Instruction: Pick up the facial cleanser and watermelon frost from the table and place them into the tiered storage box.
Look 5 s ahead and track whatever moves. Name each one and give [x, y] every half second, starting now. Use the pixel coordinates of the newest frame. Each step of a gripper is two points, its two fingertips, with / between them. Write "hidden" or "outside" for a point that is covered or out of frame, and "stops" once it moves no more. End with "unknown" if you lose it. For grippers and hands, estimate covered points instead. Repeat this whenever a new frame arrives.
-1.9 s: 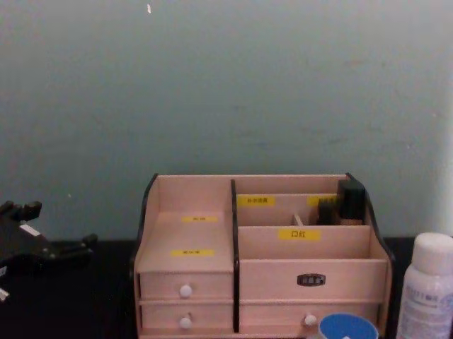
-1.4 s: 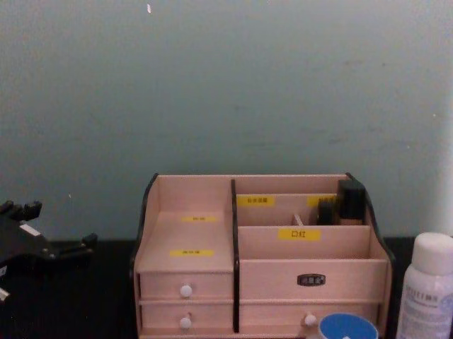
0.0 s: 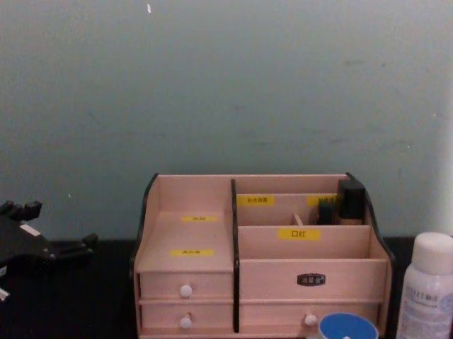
white spray bottle: [427, 299] [427, 299] [427, 299] [427, 299] [427, 299] [427, 299] [426, 300] [425, 300] [429, 289] [402, 231] [375, 173]
robot's right gripper: outside outside outside [439, 290]/outside [413, 298]/[451, 268] [407, 303]/[445, 273] [408, 302]/[443, 274] [414, 296]/[437, 278] [421, 283]/[443, 266] [434, 201]/outside [380, 135]/[403, 124]

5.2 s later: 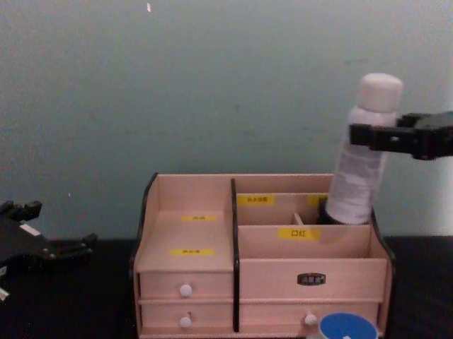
white spray bottle: [364, 150] [325, 146] [303, 148] [294, 154] [288, 160] [283, 167] [280, 179] [279, 191] [279, 199] stops
robot's right gripper: [355, 133]/[377, 122] [312, 129]/[334, 121] [291, 134]/[314, 126] [283, 136]/[306, 129] [276, 147]/[298, 140] [271, 151]/[293, 144] [268, 162]/[290, 155] [268, 177]/[290, 170] [269, 186]/[290, 178] [268, 187]/[292, 178] [262, 188]/[299, 176]

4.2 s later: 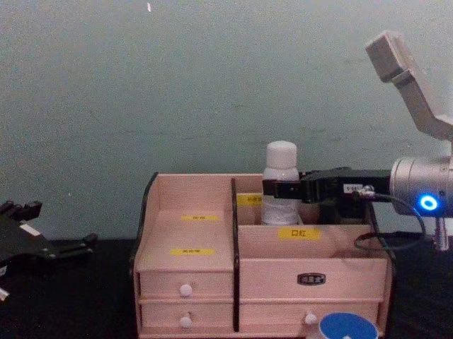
robot's right gripper: [269, 187]/[291, 179] [265, 188]/[295, 177] [262, 188]/[299, 176] [281, 157]/[319, 145] [320, 196]/[356, 175] [344, 283]/[376, 247] [349, 333]/[380, 291] outside/[374, 301] outside/[369, 308] outside/[363, 312] outside/[360, 312]

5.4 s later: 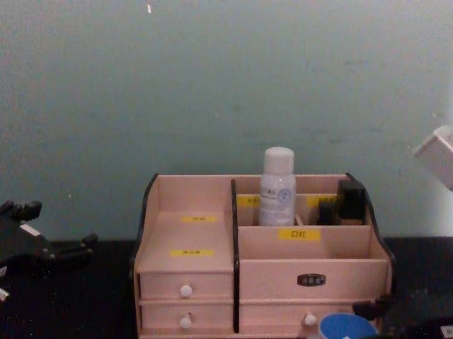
clear jar with blue lid: [345, 338] [345, 338] [346, 338] [346, 338] [342, 323] [329, 290] [287, 233] [247, 188] [216, 182] [197, 188] [194, 206]
robot's right gripper: outside/[357, 311] outside/[358, 310] outside/[355, 313] outside/[352, 315] [332, 326]/[354, 299] [315, 275]/[337, 248] [272, 217]/[296, 197] [230, 172]/[257, 157] [201, 167]/[228, 154] [181, 173]/[209, 161] [178, 192]/[205, 179]

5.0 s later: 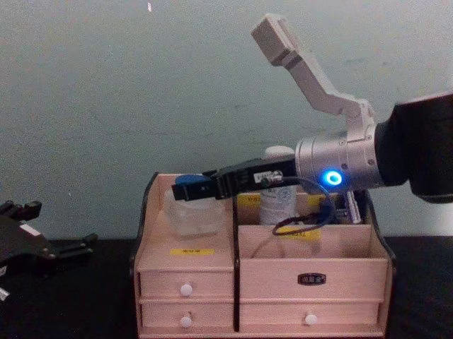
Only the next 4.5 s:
clear jar with blue lid: [194, 206] [197, 213] [196, 215] stops
robot's right gripper: [178, 192]/[205, 179] [181, 199]/[208, 186] [179, 200]/[210, 185] [176, 201]/[213, 183] [184, 154]/[223, 141] [264, 96]/[308, 89] [373, 115]/[425, 109] [405, 172]/outside [405, 207]/outside [404, 208]/outside

